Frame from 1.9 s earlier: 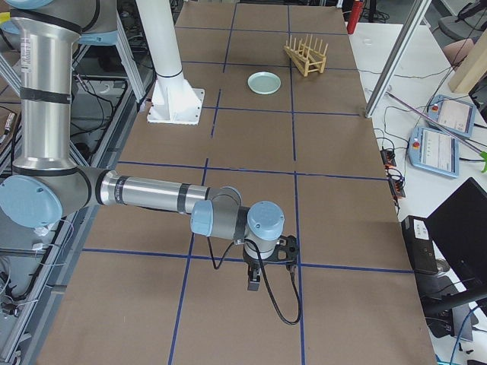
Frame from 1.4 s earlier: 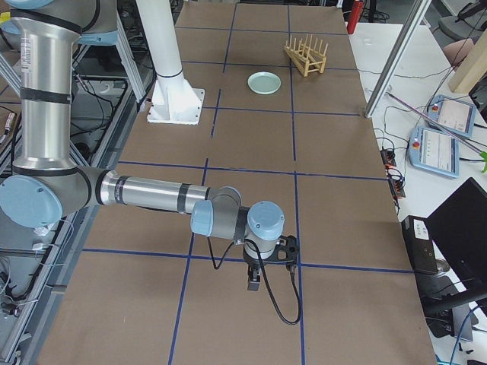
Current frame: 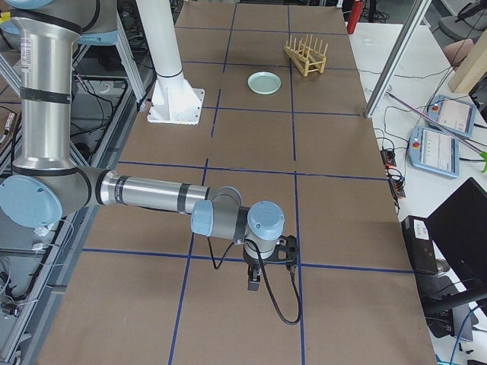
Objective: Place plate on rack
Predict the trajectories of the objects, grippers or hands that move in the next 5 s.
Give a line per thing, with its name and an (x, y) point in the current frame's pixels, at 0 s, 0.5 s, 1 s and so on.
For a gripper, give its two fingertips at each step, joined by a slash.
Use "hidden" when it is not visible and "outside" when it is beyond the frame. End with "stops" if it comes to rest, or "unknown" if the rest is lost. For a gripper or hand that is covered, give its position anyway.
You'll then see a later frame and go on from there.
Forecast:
pale green plate: (264, 83) (264, 83) (264, 83) (264, 83) (264, 83) (267, 82) (269, 81) (276, 76) (295, 55) (314, 33) (323, 21)
robot's left gripper: outside (283, 9)/(282, 12) (283, 31)/(286, 35) (274, 62)/(280, 68) (269, 84)/(274, 93) (268, 90)/(272, 100) (269, 95)/(270, 98) (282, 83)/(282, 83) (310, 45)/(310, 45) (320, 21)/(321, 20) (326, 10)/(326, 10)

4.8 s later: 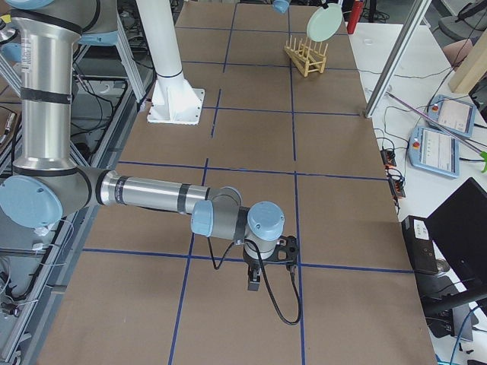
pale green plate: (324, 22) (321, 19) (320, 20) (321, 23) (323, 26) (321, 30) (319, 34) (317, 38) (317, 41) stops
robot's left gripper: (325, 13)/(325, 12) (322, 9)/(322, 9) (319, 13)/(319, 13) (322, 15)/(322, 15) (323, 19)/(323, 19) (321, 25)/(321, 24) (319, 30)/(319, 30) (318, 33)/(318, 32) (317, 36)/(317, 36) (316, 37)/(317, 36) (319, 28)/(321, 20)

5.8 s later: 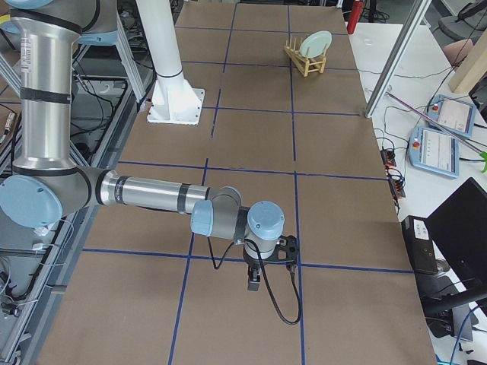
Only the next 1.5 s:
robot's left gripper: outside/(321, 0) outside outside/(275, 0) outside

